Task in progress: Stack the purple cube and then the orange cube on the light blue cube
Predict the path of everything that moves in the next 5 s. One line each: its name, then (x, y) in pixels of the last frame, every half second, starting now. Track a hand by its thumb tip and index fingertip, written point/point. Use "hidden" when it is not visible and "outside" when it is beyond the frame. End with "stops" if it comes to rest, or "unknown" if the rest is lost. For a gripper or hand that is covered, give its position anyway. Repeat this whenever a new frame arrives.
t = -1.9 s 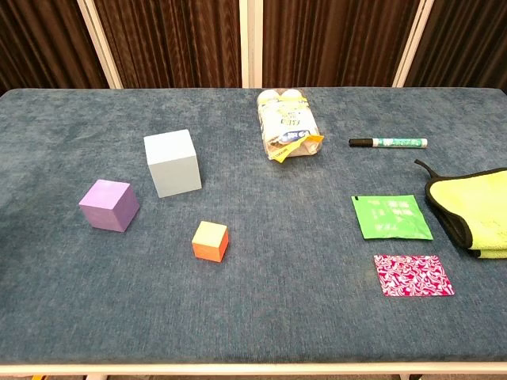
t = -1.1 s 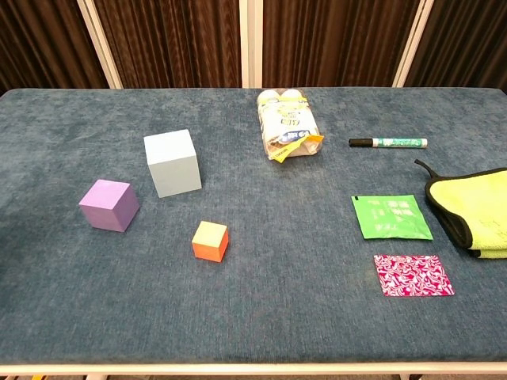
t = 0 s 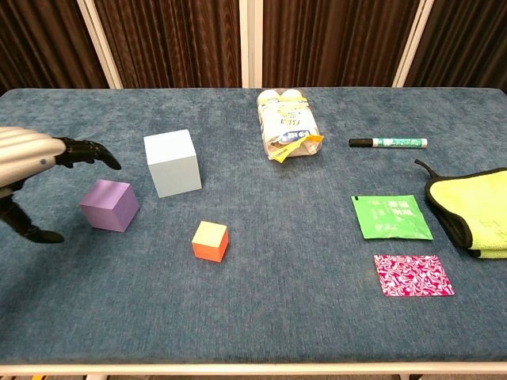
purple cube: (109, 205) (109, 205) (110, 206) (90, 173) (82, 133) (116, 114) (144, 117) (156, 124) (161, 131) stops
left robot hand: (63, 239)/(120, 168) (78, 234)/(128, 169) (95, 226)/(135, 176) (82, 189)/(114, 145) (78, 144)/(104, 106) (115, 123)/(134, 87) (145, 125)/(159, 89) (158, 131)/(170, 97) (164, 137)/(174, 104) (167, 137)/(175, 105) (167, 140)/(177, 98)

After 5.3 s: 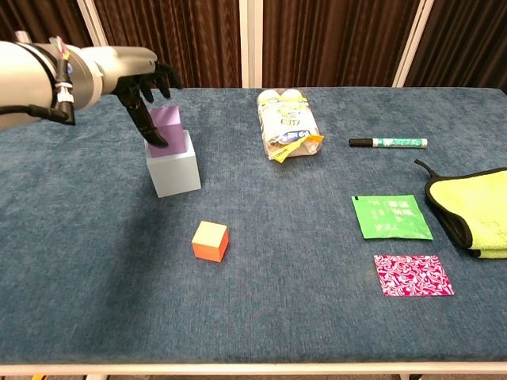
orange cube: (210, 241) (210, 241) (210, 241) (210, 241) (210, 241) (210, 241) (210, 241) (210, 241) (210, 241) (208, 241) (153, 189)
left robot hand: (166, 145)/(180, 88) (107, 112)/(123, 44) (29, 167)/(63, 109) (43, 258)/(91, 215) (122, 258)/(160, 221) (167, 259)/(198, 221) (186, 255)/(215, 219) (200, 249)/(227, 214) (202, 254)/(227, 219) (204, 254)/(225, 222) (146, 201)/(167, 167)

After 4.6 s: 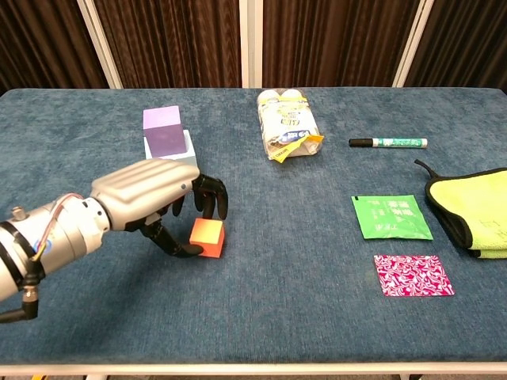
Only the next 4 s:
orange cube: (207, 237) (139, 177) (97, 78) (134, 90) (156, 99) (157, 102) (158, 108) stops
left robot hand: (202, 250)/(223, 218) (132, 188)/(154, 154) (93, 85)/(110, 54) (132, 96)/(146, 69) (155, 104)/(167, 79) (156, 108)/(168, 83) (156, 113)/(169, 89) (151, 110)/(170, 77) (144, 104)/(173, 43)

